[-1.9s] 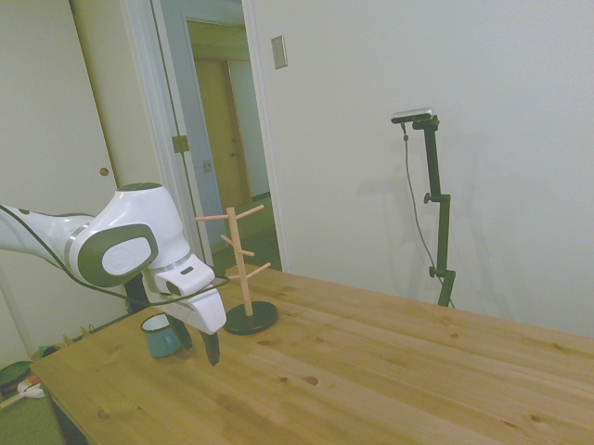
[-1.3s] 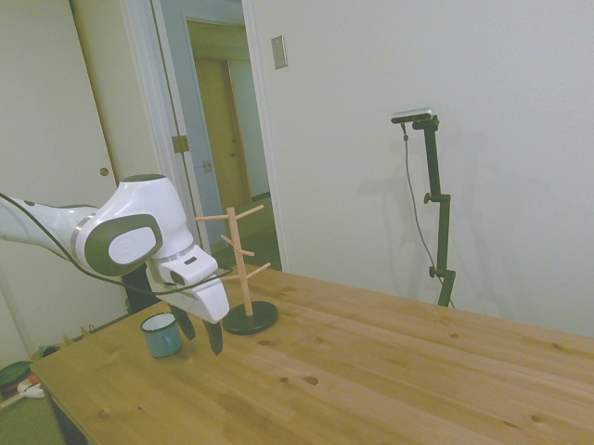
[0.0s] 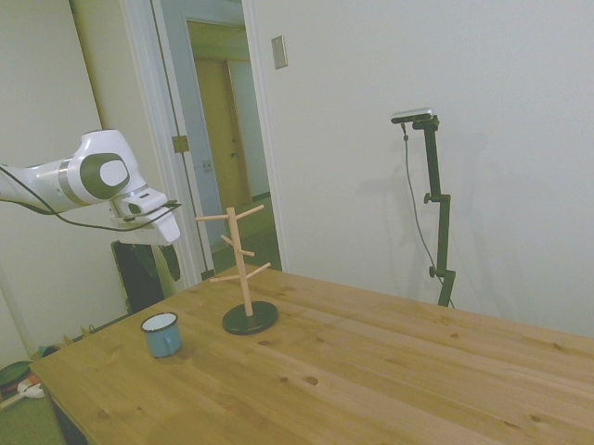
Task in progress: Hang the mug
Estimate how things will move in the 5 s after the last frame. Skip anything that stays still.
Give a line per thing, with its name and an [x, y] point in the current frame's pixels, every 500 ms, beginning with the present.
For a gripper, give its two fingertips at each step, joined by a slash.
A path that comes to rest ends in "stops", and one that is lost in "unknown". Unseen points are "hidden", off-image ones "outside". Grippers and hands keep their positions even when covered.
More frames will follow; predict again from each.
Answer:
gripper: [177, 276]/[157, 273] [164, 280]/[143, 278] [152, 297]/[129, 299] [154, 307]/[132, 309] [156, 313]/[133, 315] [158, 315]/[134, 318] [157, 319]/[133, 322] [156, 325]/[132, 327] [157, 323]/[134, 326] [153, 324]/[139, 325] [148, 324]/[144, 324]

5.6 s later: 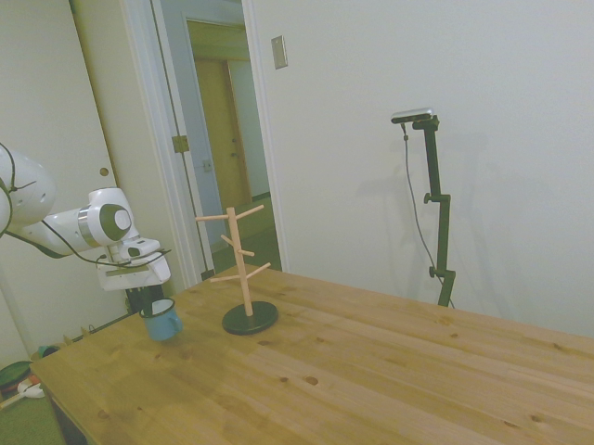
blue enamel mug: [161, 320] [165, 310] [169, 300] [172, 284] [175, 261] [175, 237] [179, 221] [176, 214] [173, 209] [175, 212] [178, 214]
gripper: [148, 318]/[148, 318] [155, 307]/[155, 307] [158, 299]/[158, 299] [159, 285]/[159, 285] [165, 256]/[165, 256] [164, 233]/[164, 233] [169, 218]/[169, 218] [170, 212]/[170, 212] [161, 207]/[161, 207] [166, 209]/[166, 209] [167, 213]/[167, 213]

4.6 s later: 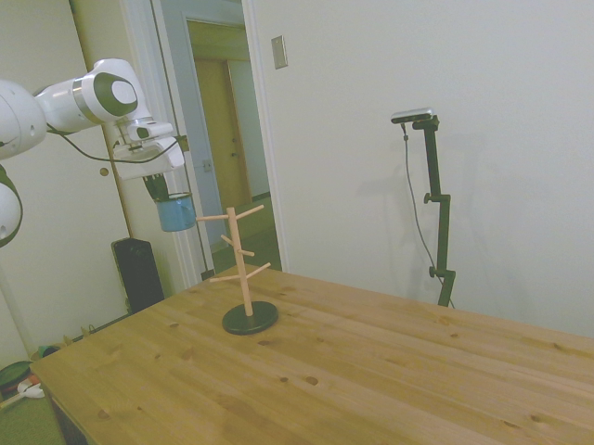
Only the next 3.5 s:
blue enamel mug: [175, 212] [178, 214] [183, 216] [189, 216] [196, 216] [199, 217] [209, 227] [221, 240]
gripper: [166, 210]/[166, 210] [168, 212]/[168, 212] [173, 214]/[173, 214] [179, 213]/[179, 213] [187, 214]/[187, 214] [189, 215]/[189, 215] [190, 216]/[190, 216] [195, 215]/[187, 216]

